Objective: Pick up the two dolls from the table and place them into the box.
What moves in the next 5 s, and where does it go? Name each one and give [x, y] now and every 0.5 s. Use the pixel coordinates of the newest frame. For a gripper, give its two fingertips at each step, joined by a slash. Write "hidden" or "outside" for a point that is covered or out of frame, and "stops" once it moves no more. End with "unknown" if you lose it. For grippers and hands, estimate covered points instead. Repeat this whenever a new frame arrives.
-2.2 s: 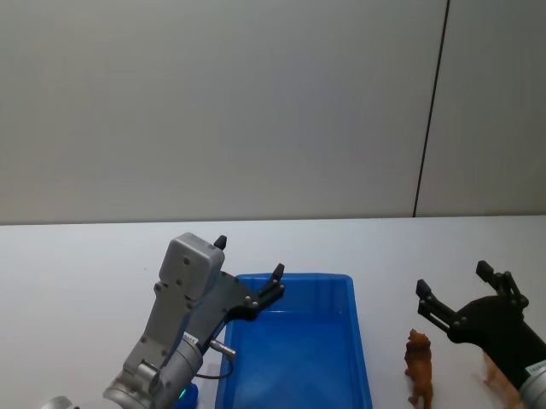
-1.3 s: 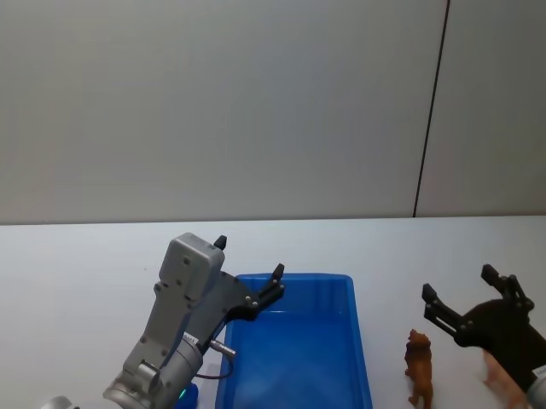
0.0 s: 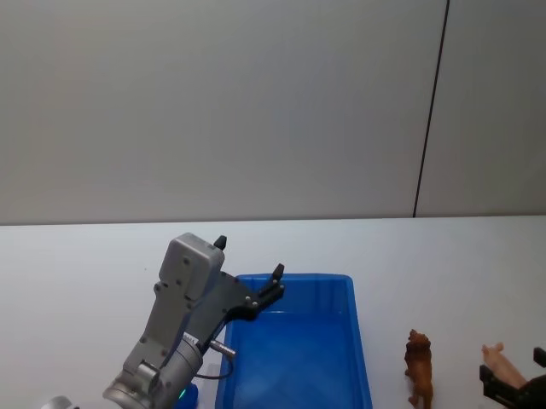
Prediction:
pink toy pig: [508, 377] [502, 364] [495, 351] [489, 338] [428, 298] [342, 321] [276, 385] [264, 396] stops
right gripper: [484, 369]/[537, 351] [482, 363]/[527, 348] [480, 356]/[516, 345] [478, 350]/[505, 342] [418, 311]/[445, 301] [339, 300]/[367, 286] [290, 308]/[325, 283] [316, 316]/[359, 287] [373, 332]/[419, 306] [398, 347]/[444, 327] [402, 353]/[441, 340]

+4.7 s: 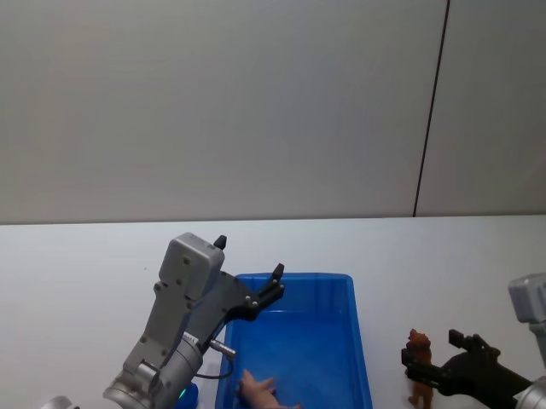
brown toy lion: [419, 369] [420, 369] [419, 365] [405, 328] [349, 296] [315, 320] [282, 345] stops
left gripper: [224, 238]/[281, 266] [224, 238]/[281, 266] [224, 238]/[281, 266] [224, 238]/[281, 266] [224, 238]/[281, 266] [224, 238]/[281, 266] [224, 238]/[281, 266] [193, 261]/[252, 286] [163, 284]/[223, 307] [139, 314]/[200, 336] [136, 346]/[194, 369]
right gripper: [404, 353]/[451, 335] [401, 353]/[435, 343] [399, 348]/[427, 343] [385, 310]/[413, 304] [330, 279]/[358, 273] [324, 288]/[357, 271] [317, 297]/[357, 270] [336, 303]/[376, 275] [355, 310]/[395, 279] [366, 314]/[407, 282] [367, 315]/[408, 283]

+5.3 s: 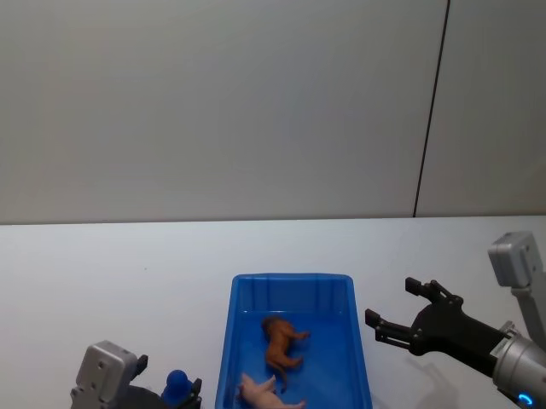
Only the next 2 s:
blue round-topped toy: [179, 393] [179, 393] [186, 356] [193, 319] [197, 297]
left gripper: [144, 357]/[199, 381] [154, 371]/[204, 394] [165, 339]/[208, 358] [177, 307]/[212, 322] [184, 288]/[215, 301]

